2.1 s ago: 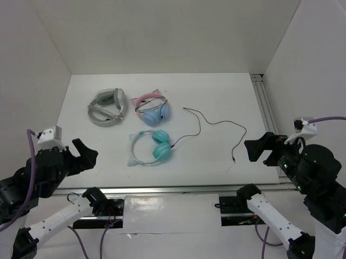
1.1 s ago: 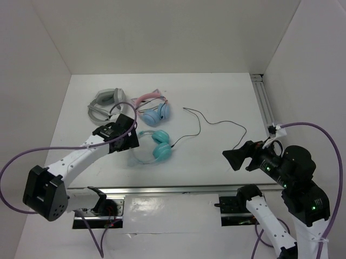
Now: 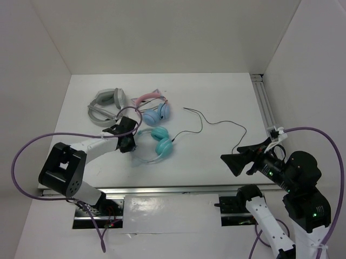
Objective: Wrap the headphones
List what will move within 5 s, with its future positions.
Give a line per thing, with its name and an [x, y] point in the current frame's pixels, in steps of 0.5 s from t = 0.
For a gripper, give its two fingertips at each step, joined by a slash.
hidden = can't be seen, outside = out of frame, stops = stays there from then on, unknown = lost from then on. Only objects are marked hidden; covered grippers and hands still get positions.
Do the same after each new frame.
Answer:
teal cat-ear headphones: [152, 145] [141, 133] [128, 119] [126, 102] [128, 94] [129, 102] [132, 113] [149, 136] [175, 167] [173, 165] [172, 152]
black headphone cable: [211, 127] [206, 131] [200, 136] [197, 129] [196, 125] [198, 126] [200, 129] [201, 136] [198, 150] [196, 151] [200, 146]
robot's left gripper: [132, 150]/[132, 150] [139, 154]/[139, 154] [98, 123]/[99, 123] [104, 104]/[105, 104] [99, 96]/[99, 96] [93, 99]/[93, 99] [93, 108]/[93, 108] [133, 126]/[133, 126] [160, 145]/[160, 145] [157, 143]/[157, 143] [151, 135]/[151, 135]
robot's right gripper: [222, 154]/[237, 147] [215, 151]/[226, 142] [209, 137]/[220, 129] [186, 131]/[197, 122] [173, 123]/[186, 114] [176, 123]/[177, 123] [185, 127]/[185, 127] [202, 111]/[202, 111] [193, 123]/[193, 123] [186, 128]/[186, 128] [186, 124]/[186, 124]

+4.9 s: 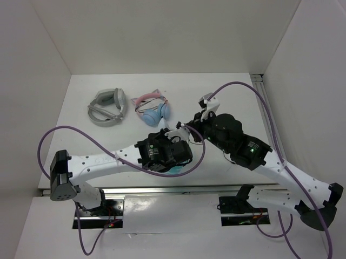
teal cat-ear headphones: [173, 151] [173, 159] [175, 167] [169, 166] [167, 171] [171, 158] [160, 136] [148, 116] [136, 100] [145, 114] [145, 136]
black headphone cable: [200, 146] [198, 149] [196, 153] [190, 153] [187, 159] [186, 154] [173, 145] [160, 137] [148, 131] [152, 142] [157, 151]
robot's left gripper: [152, 136]/[152, 136] [152, 140]/[152, 140] [161, 146]/[161, 146] [153, 145]/[153, 145] [150, 146]/[151, 146] [148, 136]/[148, 136] [125, 123]/[125, 123] [114, 112]/[114, 112] [107, 106]/[107, 106] [117, 114]/[117, 114] [121, 126]/[122, 126]
robot's right gripper: [186, 124]/[186, 124] [187, 121]/[187, 121] [183, 123]/[183, 123] [178, 128]/[178, 128] [166, 138]/[167, 137] [163, 147]/[164, 145] [161, 152]/[161, 152] [154, 168]/[154, 168] [149, 185]/[149, 185] [143, 182]/[143, 182] [162, 165]/[162, 165]

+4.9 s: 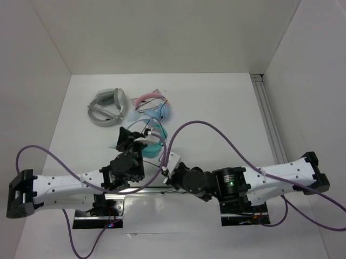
teal cat-ear headphones: [145, 137] [148, 125] [146, 112] [150, 96] [155, 86] [152, 43] [149, 103] [142, 101] [148, 118] [154, 138] [155, 155]
black headphone cable: [156, 152] [162, 142] [170, 128] [172, 124] [173, 123] [161, 85] [161, 119] [153, 118] [156, 127] [161, 142] [168, 149]
robot's left gripper: [124, 127]/[124, 127] [122, 119]/[123, 120] [135, 99]/[135, 100] [134, 89]/[135, 89] [140, 80]/[140, 81] [116, 41]/[116, 41] [120, 96]/[121, 96] [113, 94]/[114, 94] [122, 110]/[122, 111] [130, 130]/[130, 130] [134, 142]/[134, 142]
robot's right gripper: [160, 167]/[160, 167] [175, 147]/[175, 147] [189, 131]/[189, 131] [186, 133]/[186, 133] [185, 136]/[185, 136] [178, 140]/[178, 140] [170, 142]/[170, 142] [148, 161]/[148, 161] [149, 149]/[149, 149] [168, 131]/[168, 131] [183, 116]/[183, 116]

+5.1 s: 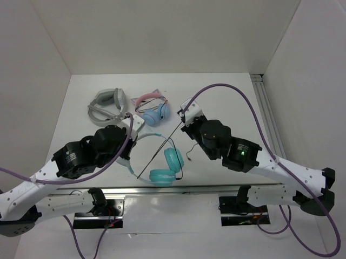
teal cat-ear headphones: [155, 160] [158, 158] [158, 156] [160, 136] [160, 127] [157, 124] [156, 125] [156, 125] stops
black headphone cable: [170, 149] [170, 147] [164, 149] [162, 128] [161, 122] [159, 119] [157, 120] [156, 120] stops
robot's left gripper: [135, 142]/[135, 142] [138, 140]/[138, 140] [138, 136]/[138, 137] [134, 120]/[135, 120] [130, 114]/[130, 115] [129, 115]/[129, 115] [127, 116]/[127, 116] [127, 116]/[127, 116] [126, 117]/[127, 117] stops
robot's right gripper: [187, 114]/[187, 114] [184, 111]/[184, 111] [170, 129]/[170, 128] [161, 139]/[162, 138] [158, 146]/[159, 145] [155, 149]/[157, 147] [150, 142]/[153, 139] [149, 140]/[151, 138] [154, 147]/[155, 146] [153, 149]/[154, 148] [149, 154]/[150, 151]

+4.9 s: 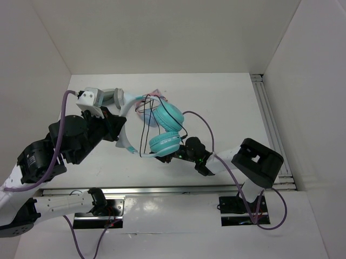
teal cat-ear headphones: [153, 125] [153, 125] [151, 124] [148, 124] [149, 123] [150, 138] [159, 169] [160, 180] [163, 178] [163, 173] [160, 166]
black headphone cable: [155, 121] [155, 121] [154, 121] [151, 121] [151, 129] [151, 144] [162, 169] [162, 182] [167, 177] [166, 171] [163, 164]
robot's left gripper: [124, 117]/[124, 117] [124, 117]/[124, 117] [123, 117]/[123, 117] [120, 117]/[120, 117] [118, 116]/[118, 116] [123, 132]/[124, 132] [141, 154]/[142, 154] [146, 161]/[146, 161] [150, 160]/[151, 160] [145, 156]/[145, 156] [143, 151]/[143, 152]
robot's right gripper: [149, 153]/[150, 151] [149, 154]/[150, 151] [150, 155]/[152, 152] [152, 155]/[152, 155] [147, 186]/[147, 186] [153, 186]/[153, 186] [168, 172]/[168, 172] [180, 168]/[182, 167] [184, 155]/[184, 155] [176, 150]/[180, 147] [174, 146]/[179, 141]

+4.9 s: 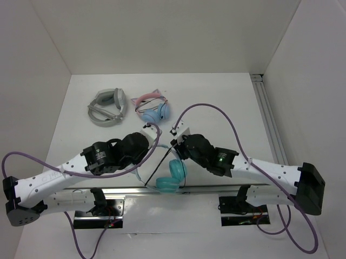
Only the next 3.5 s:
teal cat-ear headphones: [161, 168] [157, 161] [144, 150] [121, 142] [104, 145] [100, 145] stops
black headphone cable: [164, 165] [160, 157] [146, 147] [123, 140] [104, 144] [100, 145] stops
robot's left gripper: [143, 152]/[143, 152] [143, 152]/[143, 152] [124, 139]/[124, 139] [98, 153]/[99, 152] [90, 165]/[90, 165] [89, 167]/[93, 158] [82, 156]/[90, 138] [70, 143]/[89, 132]
robot's right gripper: [174, 145]/[179, 141] [177, 143]/[189, 133] [191, 128]/[207, 123] [181, 134]/[197, 127] [177, 143]/[193, 134] [172, 149]/[187, 140] [170, 149]/[187, 139] [183, 146]/[203, 139]

